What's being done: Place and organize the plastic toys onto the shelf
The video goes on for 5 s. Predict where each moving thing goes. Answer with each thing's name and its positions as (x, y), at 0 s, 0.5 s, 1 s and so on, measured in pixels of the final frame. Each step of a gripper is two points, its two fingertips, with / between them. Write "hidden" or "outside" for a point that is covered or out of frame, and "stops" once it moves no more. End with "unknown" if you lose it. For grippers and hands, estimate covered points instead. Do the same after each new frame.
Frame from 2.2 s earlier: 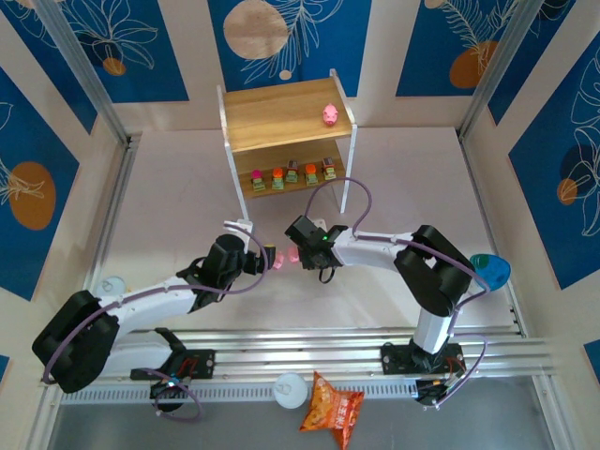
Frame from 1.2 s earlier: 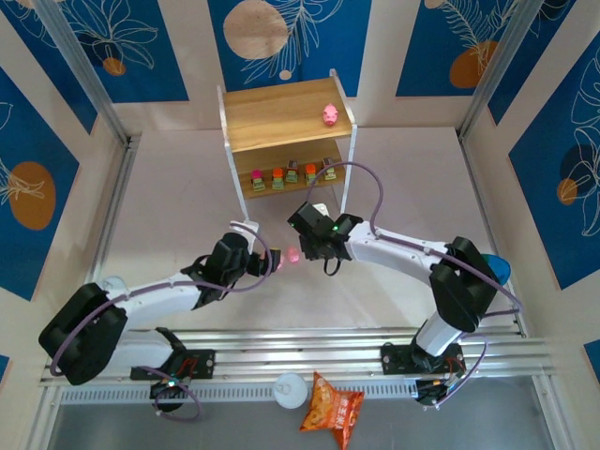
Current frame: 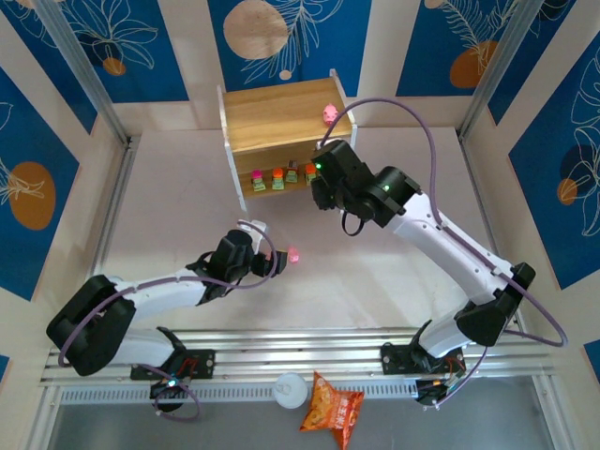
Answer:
pink toy pig: hidden (322, 142) (316, 119) hidden hidden hidden hidden (311, 117) stops
robot's left gripper: (256, 243)/(283, 253) (256, 244)/(283, 254) (256, 244)/(284, 253) (257, 243)/(284, 253) (257, 243)/(284, 253) (257, 243)/(284, 253) (257, 243)/(284, 253) (251, 238)/(279, 247) (244, 241)/(273, 249) (246, 243)/(274, 252) (244, 250)/(270, 258)
robot's right gripper: (321, 186)/(333, 183) (323, 154)/(335, 151) (309, 121)/(322, 118) (308, 119)/(321, 116) (308, 122)/(321, 119) (306, 121)/(323, 117) (307, 120)/(324, 116) (320, 148)/(339, 142) (327, 196)/(348, 189) (334, 227)/(354, 221) (332, 243)/(351, 238)

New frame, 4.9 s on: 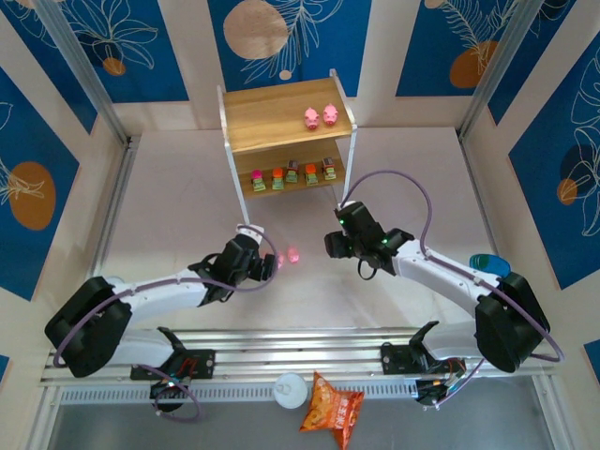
pink toy pig: (265, 256) (265, 256) (267, 257) hidden (263, 252) hidden hidden (262, 246) stops
robot's left gripper: (246, 248)/(272, 257) (239, 256)/(265, 265) (239, 263)/(265, 273) (241, 259)/(267, 268) (235, 255)/(261, 261) (231, 253)/(258, 258) (241, 245)/(266, 252) (246, 243)/(268, 248) (245, 245)/(265, 250) (248, 247)/(263, 251) (252, 247)/(262, 250)

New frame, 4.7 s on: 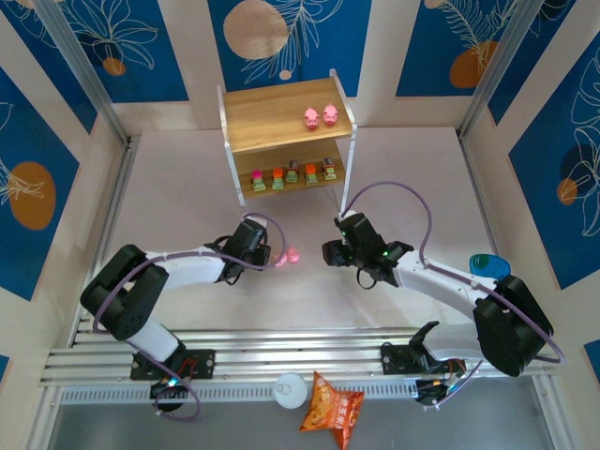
pink toy pig: (262, 245) (259, 244) (261, 241) (269, 220) (277, 193) (290, 164) (298, 135) hidden hidden hidden hidden
robot's left gripper: (249, 247)/(263, 251) (252, 248)/(261, 250) (253, 244)/(263, 247) (262, 226)/(272, 230) (269, 196)/(280, 200) (280, 166)/(292, 170) (289, 139)/(302, 143) (285, 114)/(298, 117) stops

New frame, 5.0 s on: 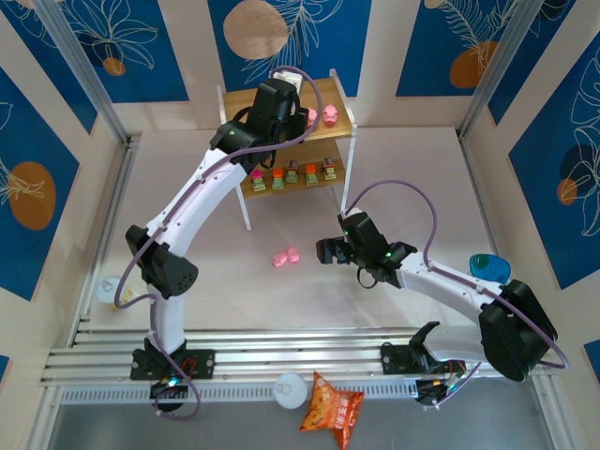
robot's left gripper: (285, 111)/(300, 114) (283, 108)/(302, 112) (267, 116)/(288, 120) (250, 166)/(270, 172) (249, 209)/(267, 215) (249, 234)/(267, 241) (262, 246)/(278, 254) (268, 255)/(282, 263) (274, 253)/(286, 260) stops
robot's right gripper: (324, 245)/(356, 239) (324, 245)/(356, 239) (321, 248)/(353, 240) (314, 250)/(347, 240) (301, 259)/(333, 248) (292, 263)/(323, 252) (319, 252)/(351, 245) stops

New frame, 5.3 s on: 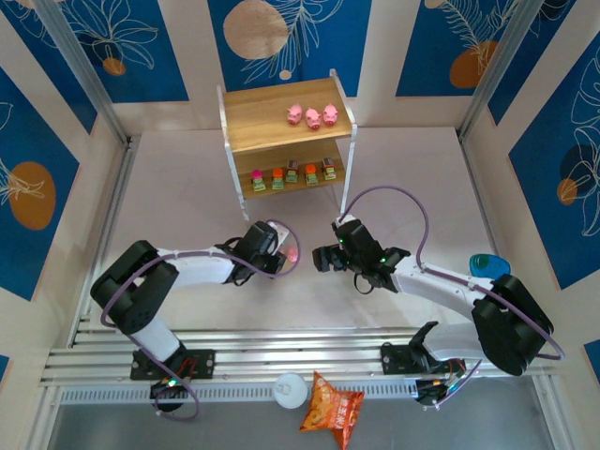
pink toy pig: hidden hidden hidden (277, 217) (280, 200) (285, 176) hidden hidden hidden hidden hidden
robot's left gripper: (274, 255)/(281, 259) (272, 255)/(279, 259) (271, 244)/(279, 249) (270, 229)/(279, 233) (272, 201)/(281, 205) (277, 175)/(288, 180) (284, 151)/(295, 156) (284, 123)/(295, 128) (275, 112)/(287, 116) (271, 115)/(283, 118) (271, 117)/(284, 121)

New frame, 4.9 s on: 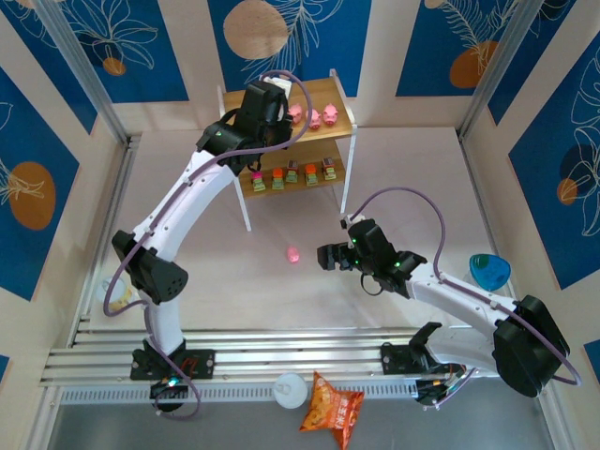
robot's left gripper: (271, 117)/(283, 121) (270, 114)/(285, 118) (268, 113)/(286, 118) (259, 129)/(279, 135) (260, 177)/(282, 186) (250, 210)/(271, 218) (244, 231)/(265, 238) (235, 242)/(255, 247) (237, 245)/(256, 249) stops
robot's right gripper: (324, 250)/(354, 244) (324, 250)/(354, 244) (324, 250)/(354, 244) (324, 252)/(354, 245) (321, 256)/(351, 247) (318, 261)/(348, 251) (308, 263)/(339, 252) (294, 259)/(324, 248) (287, 259)/(317, 249) (283, 258)/(312, 248) (282, 256)/(305, 248)

